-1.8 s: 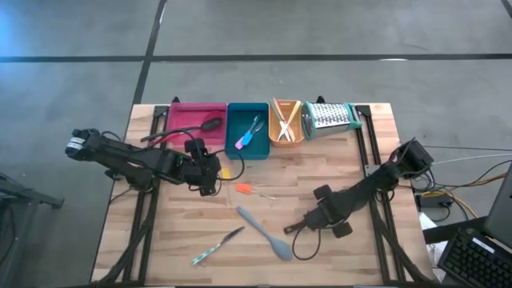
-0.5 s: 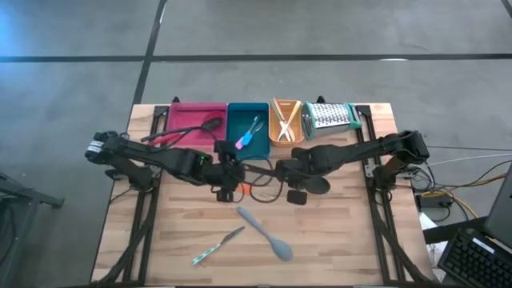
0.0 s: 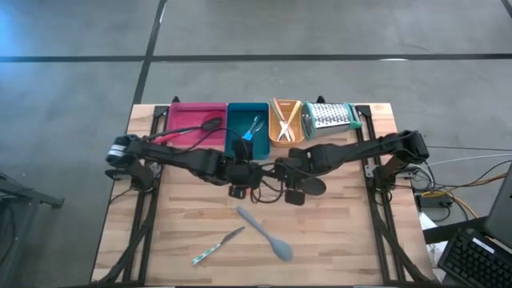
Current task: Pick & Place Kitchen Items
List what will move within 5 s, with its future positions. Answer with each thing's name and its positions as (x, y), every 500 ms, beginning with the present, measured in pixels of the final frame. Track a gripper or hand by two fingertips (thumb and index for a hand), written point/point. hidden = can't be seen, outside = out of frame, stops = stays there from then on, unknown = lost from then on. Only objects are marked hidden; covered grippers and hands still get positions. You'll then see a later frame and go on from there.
black serving spoon: (286, 183) (284, 183) (283, 183) (267, 170) (245, 150) (220, 128) (198, 124) (184, 126) stops
robot's left gripper: (252, 158)/(251, 172) (250, 161)/(249, 166) (248, 164)/(247, 167) (235, 152)/(235, 152) (207, 138)/(207, 139) (181, 126)/(181, 126) (159, 125)/(159, 125) (148, 124)/(148, 124) (154, 121)/(154, 122) (152, 125)/(152, 127) (156, 127)/(156, 136)
robot's right gripper: (286, 183)/(286, 180) (285, 183)/(285, 180) (285, 184)/(285, 181) (283, 188)/(285, 176) (276, 178)/(279, 165) stops

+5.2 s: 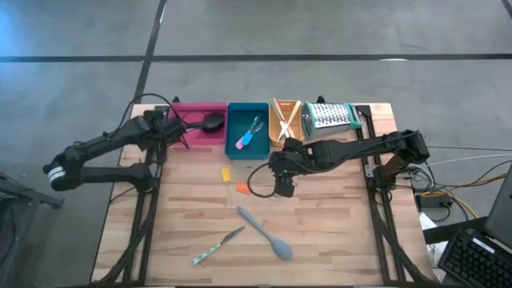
orange basting brush: (254, 191) (254, 191) (254, 191) (254, 191) (254, 191) (254, 191) (254, 191) (254, 191) hidden (236, 153) (247, 129)
robot's left gripper: (158, 131)/(159, 140) (170, 136)/(173, 144) (191, 153)/(193, 161) (202, 157)/(203, 167) (194, 155)/(197, 165) (189, 155)/(191, 164) stops
robot's right gripper: (274, 175)/(277, 162) (273, 176)/(277, 161) (274, 175)/(277, 163) (269, 184)/(270, 171) (255, 197)/(253, 184) (250, 199)/(246, 188) (248, 197)/(245, 184) (248, 194)/(247, 184) (253, 189)/(253, 188) (219, 164)/(219, 163) (240, 131)/(240, 130)

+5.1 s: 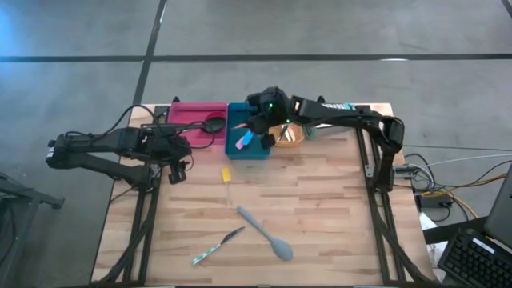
orange basting brush: (250, 123) hidden hidden hidden (247, 134) stops
robot's left gripper: (187, 153)/(189, 162) (186, 148)/(189, 157) (186, 147)/(189, 157) (186, 147)/(189, 157) (186, 147)/(189, 157) (186, 148)/(189, 157) (191, 162)/(194, 171) (196, 186)/(197, 196) (209, 197)/(208, 207) (209, 216)/(211, 226) (204, 235)/(207, 244)
robot's right gripper: (242, 128)/(242, 127) (243, 132)/(243, 131) (244, 139)/(244, 139) (246, 141)/(243, 139) (245, 137)/(242, 133) (256, 147)/(256, 144) (271, 153)/(271, 152) (278, 170)/(279, 170) (287, 196)/(287, 196) (289, 193)/(289, 192) (291, 169)/(291, 168)

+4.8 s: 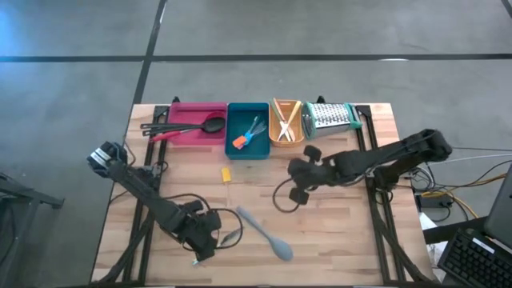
knife with green patterned handle: (218, 246) (218, 246) (220, 245) (222, 243) (224, 242) (232, 215) (239, 188) (247, 161) (262, 149) (273, 143) (281, 147)
robot's left gripper: (208, 228)/(210, 238) (205, 241)/(209, 250) (206, 247)/(210, 256) (207, 247)/(208, 252) (213, 246)/(213, 247) (212, 233)/(212, 234) (224, 191)/(224, 191) (243, 161)/(244, 162) (258, 151)/(259, 152) (270, 145)/(270, 146) (281, 148)/(282, 149)
robot's right gripper: (289, 177)/(289, 176) (294, 165)/(294, 165) (294, 165)/(294, 165) (294, 165)/(294, 165) (294, 165)/(294, 165) (294, 165)/(294, 165) (285, 165)/(285, 165) (283, 164)/(283, 163) (281, 156)/(285, 148) (280, 153)/(286, 144) (281, 150)/(285, 142)

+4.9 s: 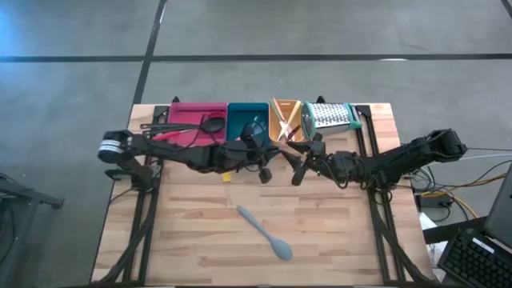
knife with green patterned handle: (281, 146) (282, 147) (286, 132) (291, 114) (292, 108) (291, 108) (289, 113) (288, 117) stops
human hand: outside outside outside outside (318, 277)/(329, 274) (310, 273)/(319, 269) (301, 270)/(310, 266) (295, 269)/(306, 266) outside outside outside
robot's left gripper: (279, 148)/(279, 149) (282, 149)/(283, 150) (272, 145)/(276, 154) (248, 135)/(254, 144) (238, 128)/(244, 137) (227, 123)/(234, 132) (225, 122)/(232, 131) (225, 122)/(232, 131) (225, 123)/(231, 132) (225, 126)/(231, 135) (232, 146)/(233, 158)
robot's right gripper: (281, 150)/(285, 143) (283, 146)/(284, 145) (285, 136)/(285, 135) (288, 117)/(288, 116) (293, 104)/(292, 104) (290, 106)/(289, 106) (290, 110)/(289, 109) (290, 110)/(285, 109) (292, 101)/(287, 98) (294, 94)/(293, 90) (299, 114)/(300, 112)

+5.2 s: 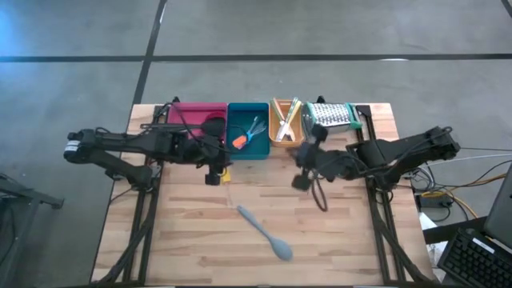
grey-blue silicone spoon: (267, 235) (267, 235) (267, 235) (267, 235) (268, 235) (259, 222) (234, 167) (215, 152) (196, 136) (185, 127) (185, 127)
robot's left gripper: (232, 150)/(232, 161) (240, 183)/(236, 192) (244, 202)/(239, 210) (250, 209)/(245, 218) (250, 216)/(245, 222) (242, 208)/(239, 211) (213, 160)/(212, 164) (176, 139)/(177, 143) (166, 132)/(167, 136) (169, 130)/(170, 133) (170, 126)/(173, 135)
robot's right gripper: (287, 144)/(288, 142) (287, 175)/(287, 174) stops

